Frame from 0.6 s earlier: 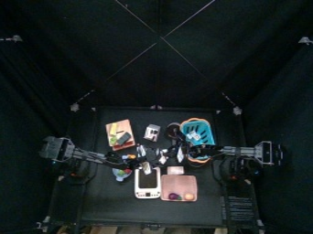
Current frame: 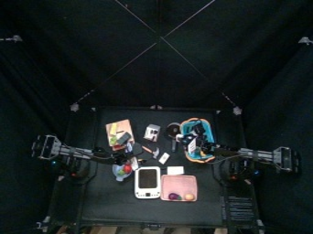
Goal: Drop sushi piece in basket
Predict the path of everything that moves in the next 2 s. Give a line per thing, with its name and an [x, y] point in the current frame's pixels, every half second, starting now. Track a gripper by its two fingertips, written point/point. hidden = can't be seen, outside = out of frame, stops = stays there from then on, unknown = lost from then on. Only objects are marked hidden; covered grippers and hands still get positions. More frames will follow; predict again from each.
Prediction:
sushi piece: [179, 137] [186, 137] [192, 136] stops
left gripper: [146, 161]/[140, 147] [136, 157]/[130, 144] [129, 154]/[123, 142] stops
right gripper: [178, 140]/[180, 135] [185, 139]/[188, 134] [190, 139]/[193, 133] [191, 140]/[195, 131] [191, 140]/[196, 130]

